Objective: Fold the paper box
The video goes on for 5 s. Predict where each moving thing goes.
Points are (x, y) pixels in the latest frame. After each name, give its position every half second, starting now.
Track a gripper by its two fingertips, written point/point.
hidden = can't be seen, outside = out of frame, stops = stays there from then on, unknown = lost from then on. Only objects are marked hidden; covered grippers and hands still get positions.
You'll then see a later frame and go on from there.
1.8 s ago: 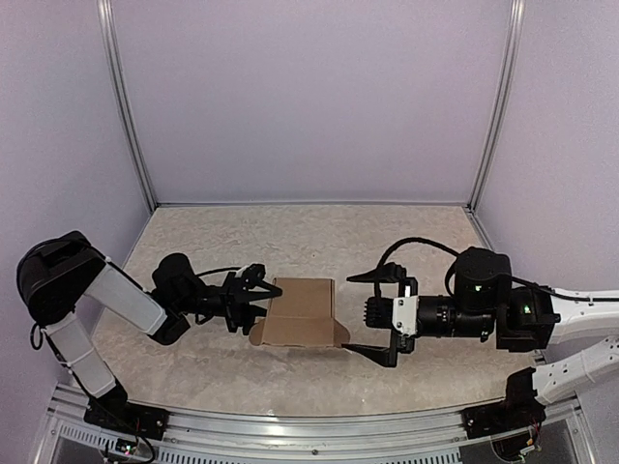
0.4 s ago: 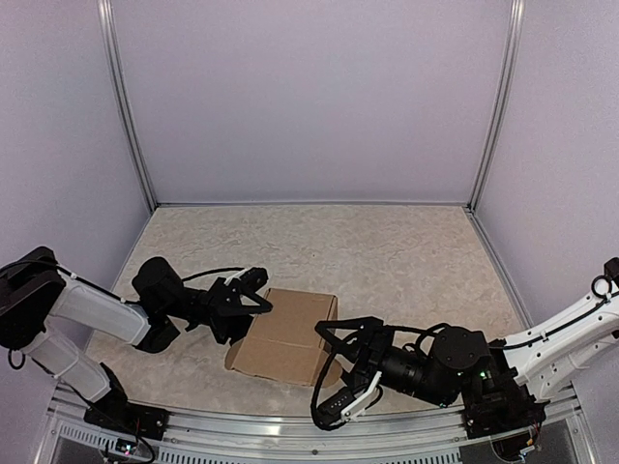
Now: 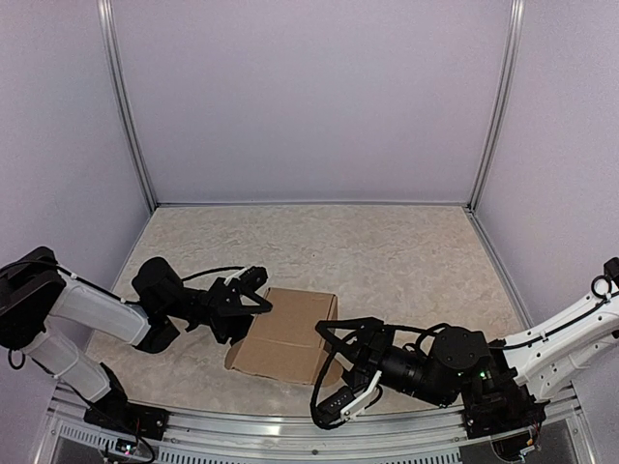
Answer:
brown cardboard box: (286, 337) (295, 332) (308, 309) (311, 318) (312, 329) stops
robot's left gripper: (276, 334)/(269, 309) (267, 323)/(251, 294) (230, 277)/(237, 263) (224, 277)/(241, 279) (243, 285)/(268, 297) (261, 303)/(274, 309) (269, 302)/(272, 303) (269, 305)/(270, 305) (271, 303)/(272, 303) (275, 304)/(275, 304) (280, 308)/(280, 308)
robot's right gripper: (320, 348)/(319, 327) (328, 347)/(328, 323) (340, 329)/(343, 295) (345, 330)/(350, 299) (337, 348)/(339, 323) (332, 348)/(334, 323) (331, 347)/(334, 323) (326, 356)/(330, 329) (323, 354)/(330, 326) (323, 354)/(331, 327) (323, 357)/(332, 332)

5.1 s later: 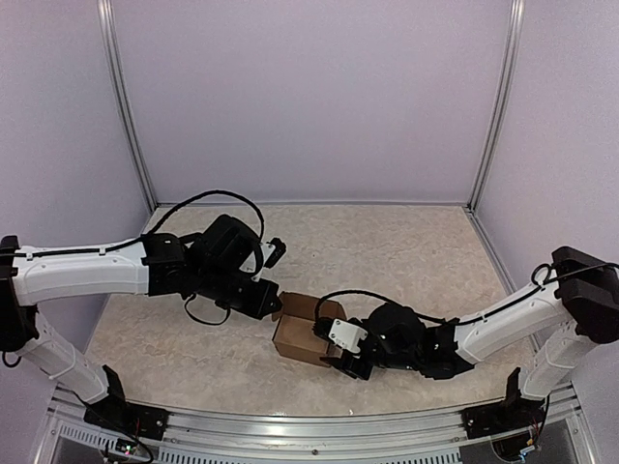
brown cardboard box: (309, 331) (309, 331) (309, 331) (309, 332) (309, 335) (311, 337) (314, 338) (318, 336) (321, 335) stops
robot's left gripper: (280, 308)/(281, 308) (283, 307)/(284, 308) (284, 309)/(284, 310) (283, 312)/(284, 312) (280, 318)/(280, 318) (280, 322)/(280, 322) (285, 323)/(285, 324) (288, 322)/(289, 322) stops
robot's right gripper: (323, 358)/(332, 333) (322, 356)/(333, 333) (321, 354)/(333, 332) (321, 354)/(333, 332) (321, 354)/(333, 332) (321, 353)/(334, 332) (334, 329)/(359, 297) (355, 333)/(378, 302) (354, 329)/(371, 311) (353, 323)/(358, 319) (355, 318)/(355, 318)

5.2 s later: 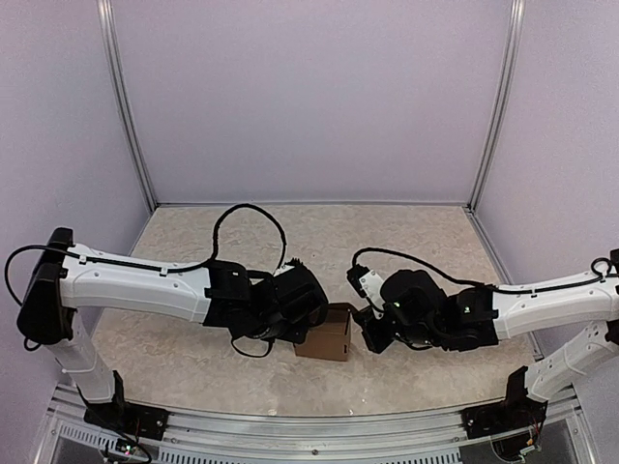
robot's right gripper: (354, 318)/(354, 318) (352, 320)/(353, 320) (350, 315)/(350, 315) (349, 309)/(349, 309) (351, 307)/(351, 307) (352, 313)/(352, 313) (350, 316)/(350, 316) (351, 322)/(357, 322) (355, 309)/(373, 310) (356, 302)/(366, 301) (360, 310)/(362, 309)

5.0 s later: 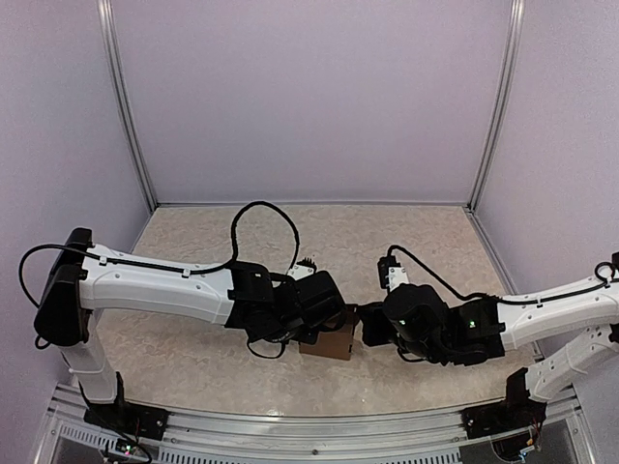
robot's left gripper: (300, 320)/(301, 320) (300, 320)/(301, 320) (299, 320)/(300, 320) (299, 319)/(299, 320) (299, 319)/(299, 320) (297, 319)/(302, 320) (287, 320)/(304, 324) (281, 328)/(310, 338) (291, 295)/(291, 295) (307, 299)/(307, 299) (312, 317)/(313, 317)
robot's right gripper: (359, 309)/(363, 309) (358, 311)/(359, 311) (354, 316)/(354, 316) (355, 315)/(358, 315) (340, 286)/(340, 286) (329, 299)/(329, 299) (328, 303)/(328, 302) (329, 308)/(329, 308) stops

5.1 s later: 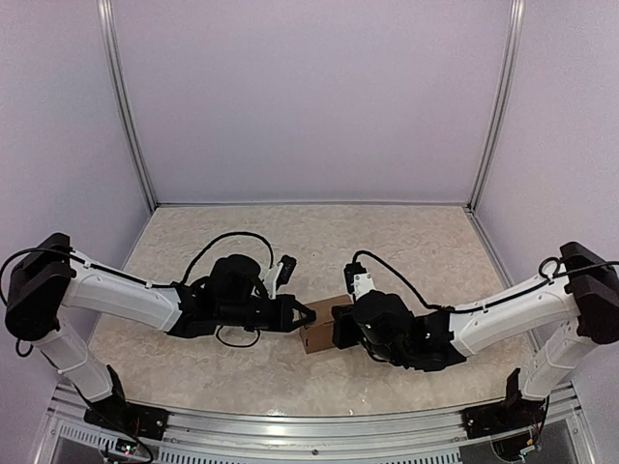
brown cardboard box: (327, 324) (327, 324) (327, 323) (326, 322) (325, 321) (315, 321) (315, 321) (316, 320) (316, 317) (311, 315) (311, 315)
robot's left gripper: (313, 317)/(313, 317) (313, 317)/(313, 317) (313, 316)/(313, 316) (313, 315)/(313, 315) (310, 313)/(310, 313) (278, 283)/(281, 284) (269, 263)/(270, 263) (289, 287)/(290, 287) (296, 305)/(297, 305) (293, 320)/(294, 320) (285, 312)/(286, 312)
robot's right gripper: (333, 310)/(333, 310) (346, 286)/(346, 286) (351, 293)/(351, 293) (347, 302)/(347, 302) (352, 297)/(352, 297) (366, 288)/(366, 288) (351, 345)/(351, 345) (340, 346)/(340, 346) (332, 328)/(332, 328) (326, 316)/(326, 316) (330, 323)/(330, 323)

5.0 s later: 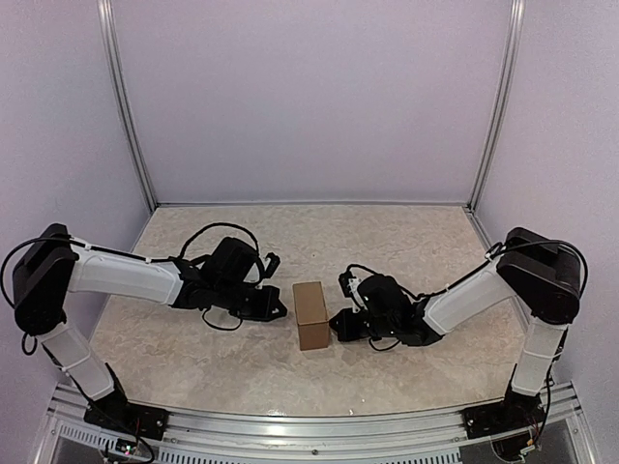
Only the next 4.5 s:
brown cardboard box: (311, 315) (306, 315) (303, 313) (307, 313) (319, 316) (329, 320) (338, 322) stops
robot's left gripper: (285, 312)/(286, 312) (294, 303)/(294, 303) (296, 301)/(296, 301) (300, 298)/(300, 298) (308, 298)/(308, 298) (308, 299)/(313, 299) (277, 278)/(300, 281) (214, 230)/(254, 231) (151, 192)/(190, 183) (125, 192)/(164, 183)
robot's right gripper: (330, 323)/(330, 323) (313, 329)/(314, 329) (315, 324)/(315, 324) (338, 319)/(338, 319) (364, 312)/(364, 312) (380, 287)/(394, 283) (383, 287)/(416, 276) (395, 244)/(437, 234) (418, 193)/(464, 190) (433, 196)/(481, 187)

